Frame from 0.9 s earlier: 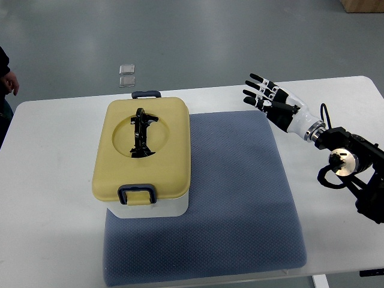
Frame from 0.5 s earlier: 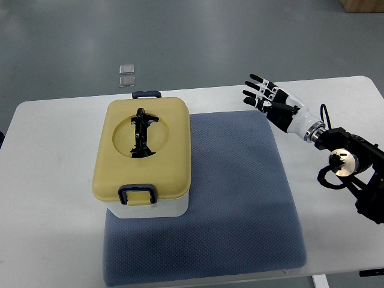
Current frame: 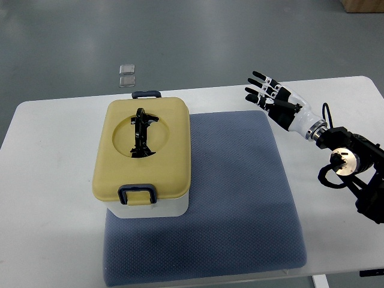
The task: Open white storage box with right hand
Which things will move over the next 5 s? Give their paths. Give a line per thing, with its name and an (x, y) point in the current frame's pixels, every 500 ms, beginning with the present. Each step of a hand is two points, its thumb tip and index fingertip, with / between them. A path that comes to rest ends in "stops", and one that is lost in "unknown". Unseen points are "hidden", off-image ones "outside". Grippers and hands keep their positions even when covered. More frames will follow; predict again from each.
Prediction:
white and black robot hand: (260, 103)/(245, 97) (262, 102)/(248, 97) (269, 91)/(254, 86) (274, 73)/(260, 67) (225, 54)/(222, 31) (181, 89)/(147, 48) (168, 111)/(123, 80) (162, 127)/(114, 111) (156, 134)/(117, 129) (150, 132)/(130, 136) (146, 128)/(135, 134)

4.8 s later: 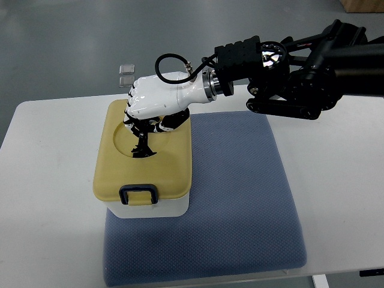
yellow lid with black handle: (143, 148) (140, 147) (137, 146) (137, 134) (158, 116) (207, 105) (243, 114) (247, 131) (237, 155) (235, 164) (235, 164)
white and black robot hand: (148, 129)/(138, 134) (143, 127)/(131, 133) (139, 125)/(124, 132) (143, 108)/(129, 112) (169, 87)/(155, 89) (222, 79)/(208, 79) (262, 93)/(248, 92) (263, 112)/(250, 111) (250, 137)/(233, 136) (244, 148)/(216, 131) (249, 108)/(219, 74)

